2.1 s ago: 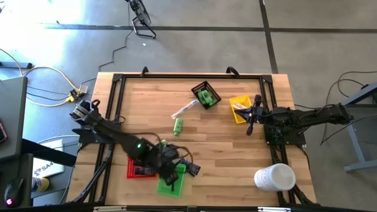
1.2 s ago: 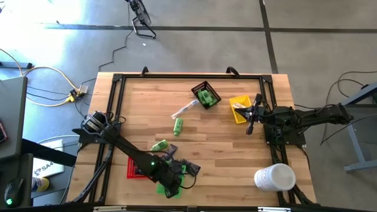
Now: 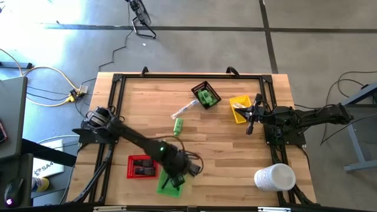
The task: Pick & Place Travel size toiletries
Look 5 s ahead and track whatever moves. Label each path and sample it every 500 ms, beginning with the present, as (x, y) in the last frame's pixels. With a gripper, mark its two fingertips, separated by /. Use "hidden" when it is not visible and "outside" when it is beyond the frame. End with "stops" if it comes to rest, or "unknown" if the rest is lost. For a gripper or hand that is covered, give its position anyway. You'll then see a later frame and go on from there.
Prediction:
robot's left gripper: (176, 173)/(176, 174) (180, 159)/(180, 159) (173, 144)/(173, 144) (179, 143)/(179, 143) (175, 128)/(175, 128) (176, 118)/(176, 118) (174, 122)/(174, 122) (174, 122)/(174, 122) (174, 122)/(174, 122) (175, 117)/(174, 122) (175, 112)/(175, 122)
robot's right gripper: (235, 110)/(235, 109) (235, 110)/(235, 109) (234, 110)/(234, 110) (234, 111)/(234, 111) (233, 112)/(233, 112) (234, 108)/(234, 108) (230, 107)/(230, 107) (215, 114)/(215, 114) (210, 112)/(210, 112) (211, 108)/(211, 108) (211, 108)/(211, 108)

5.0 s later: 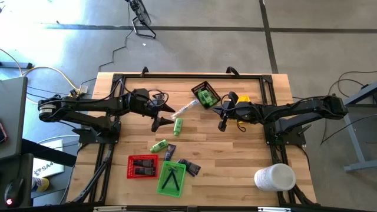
small green bottle: (178, 127) (178, 127) (178, 127) (178, 127) (178, 127) (178, 127) hidden hidden hidden hidden (184, 111)
robot's left gripper: (175, 112)/(175, 122) (173, 116)/(175, 122) (170, 115)/(176, 121) (172, 123)/(180, 128) (175, 124)/(183, 129) (171, 125)/(179, 130) (171, 125)/(178, 131) (171, 126)/(176, 130) (171, 126)/(176, 130) (172, 124)/(177, 129) (180, 109)/(184, 115)
robot's right gripper: (211, 108)/(211, 108) (211, 108)/(211, 108) (211, 108)/(211, 108) (211, 108)/(211, 108) (211, 109)/(211, 109) (211, 108)/(211, 108) (211, 109)/(211, 109) (211, 109)/(211, 109) (211, 109)/(211, 109) (212, 108)/(212, 108) (220, 101)/(220, 100)

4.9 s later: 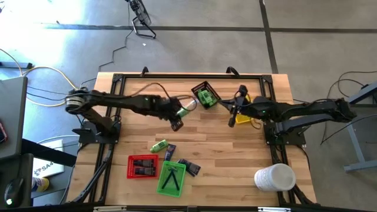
small green bottle: (183, 112) (191, 104) (198, 98) (199, 98) (199, 98) (199, 99) (199, 99) (199, 98) (199, 98) (200, 96) (203, 91)
robot's left gripper: (177, 114)/(181, 119) (194, 96)/(196, 103) (198, 96)/(199, 104) (198, 96)/(199, 104) (198, 98)/(199, 106) (198, 98)/(198, 106) (198, 98)/(198, 106) (197, 98)/(198, 106) (197, 97)/(198, 107) (189, 93)/(190, 104) (186, 93)/(188, 104)
robot's right gripper: (218, 102)/(218, 102) (223, 98)/(223, 98) (222, 97)/(222, 96) (212, 104)/(215, 92) (201, 105)/(202, 91) (193, 108)/(192, 95) (193, 105)/(192, 96) (193, 104)/(193, 98) (193, 105)/(192, 98) (195, 100)/(195, 93) (200, 92)/(203, 88)

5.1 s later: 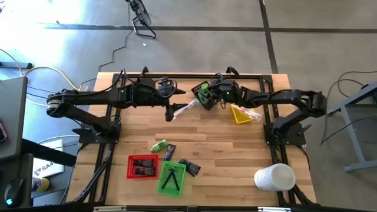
robot's left gripper: (186, 93)/(188, 104) (186, 93)/(188, 104) (186, 93)/(188, 104) (186, 93)/(188, 104) (185, 93)/(188, 104) (178, 96)/(182, 106) (175, 100)/(180, 109) (174, 102)/(178, 109) (171, 107)/(176, 114) (174, 109)/(178, 116) (174, 110)/(179, 117)
robot's right gripper: (200, 93)/(204, 89) (206, 95)/(210, 91) (207, 95)/(212, 90) (203, 94)/(207, 88) (202, 105)/(202, 101) stops

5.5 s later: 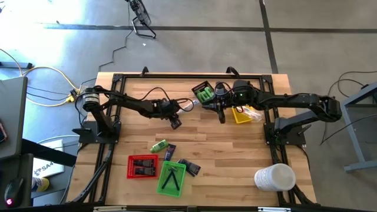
toothbrush in clear wrapper: (185, 108) (183, 108) (178, 104) (179, 95) (183, 93) (186, 98) (189, 102) (189, 103) (190, 104) (198, 101) (207, 98)
robot's left gripper: (175, 113)/(177, 116) (175, 114)/(176, 115) (168, 112)/(169, 113) (168, 100)/(168, 100) (182, 105)/(182, 106) (183, 108)/(183, 109) (183, 110)/(183, 110) (183, 110)/(183, 111) (183, 110)/(183, 111) (183, 109)/(183, 111) (181, 103)/(182, 111)
robot's right gripper: (202, 106)/(202, 103) (202, 106)/(202, 103) (204, 106)/(204, 103) (206, 107)/(206, 104) (207, 108)/(206, 105) (200, 105)/(200, 102) (191, 108)/(191, 99) (190, 107)/(189, 101) (190, 105)/(190, 103) (190, 104)/(190, 104) (192, 101)/(192, 100)

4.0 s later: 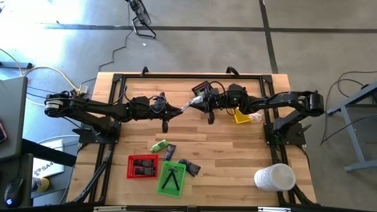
toothbrush in clear wrapper: (190, 104) (198, 101) (207, 98) (227, 94) (240, 103) (239, 109) (237, 107) (236, 106) stops
robot's left gripper: (183, 110)/(183, 111) (183, 109)/(183, 111) (181, 103)/(182, 111) stops
robot's right gripper: (190, 105)/(190, 103) (190, 104)/(190, 104) (192, 101)/(192, 100) (223, 95)/(223, 95) (240, 103)/(241, 102) (241, 110)/(242, 109) (240, 109)/(242, 108) (238, 107)/(243, 104) (233, 101)/(235, 100) (222, 112)/(222, 110) (221, 113)/(221, 111)

